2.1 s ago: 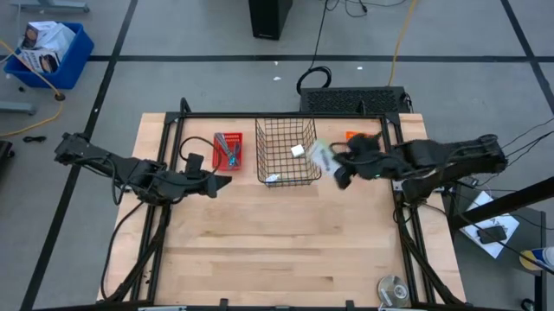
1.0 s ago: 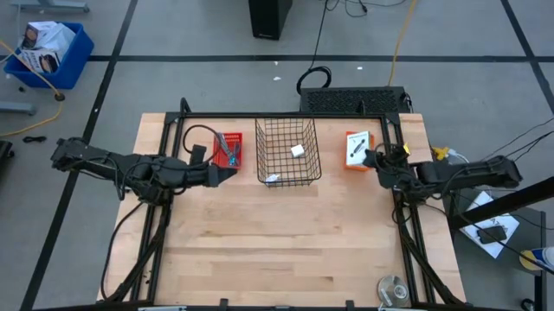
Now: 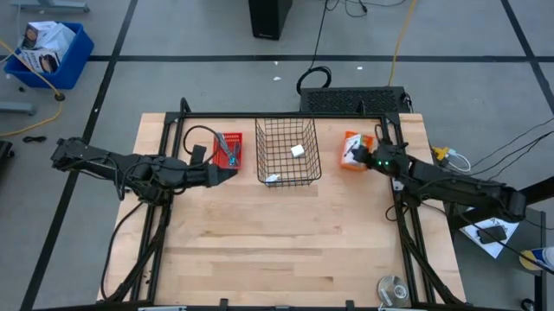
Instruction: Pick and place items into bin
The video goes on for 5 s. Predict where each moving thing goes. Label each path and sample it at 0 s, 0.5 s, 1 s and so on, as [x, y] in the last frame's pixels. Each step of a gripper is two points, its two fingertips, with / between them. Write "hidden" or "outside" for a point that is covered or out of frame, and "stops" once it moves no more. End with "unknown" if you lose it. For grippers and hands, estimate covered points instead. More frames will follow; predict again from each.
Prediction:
robot's left gripper: [239, 171]/[239, 171] [239, 172]/[239, 172] [239, 172]/[239, 172] [238, 172]/[239, 172] [238, 173]/[239, 173] [238, 166]/[239, 166] [239, 170]/[240, 170] [239, 169]/[240, 170] [237, 184]/[238, 185] [240, 188]/[240, 189] [236, 203]/[236, 204]
robot's right gripper: [353, 149]/[358, 151] [348, 151]/[353, 154] [362, 149]/[366, 149] [333, 145]/[334, 144] [335, 147]/[335, 147] [342, 136]/[342, 136] [332, 144]/[332, 144] [339, 142]/[339, 142] [339, 158]/[339, 158] [339, 194]/[339, 194] [343, 205]/[343, 205]

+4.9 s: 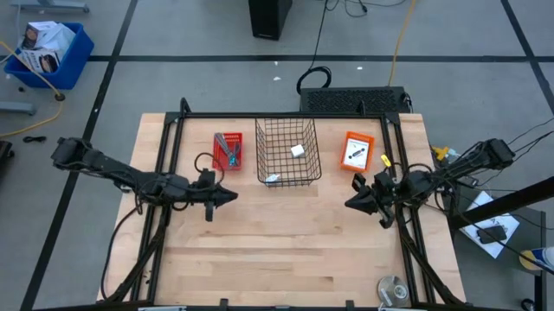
robot's left gripper: [239, 197]/[239, 198] [231, 193]/[231, 195] [227, 181]/[226, 182] [223, 181]/[222, 182] [215, 175]/[215, 176] stops
robot's right gripper: [346, 202]/[346, 202] [339, 198]/[339, 198] [348, 187]/[348, 187] stops

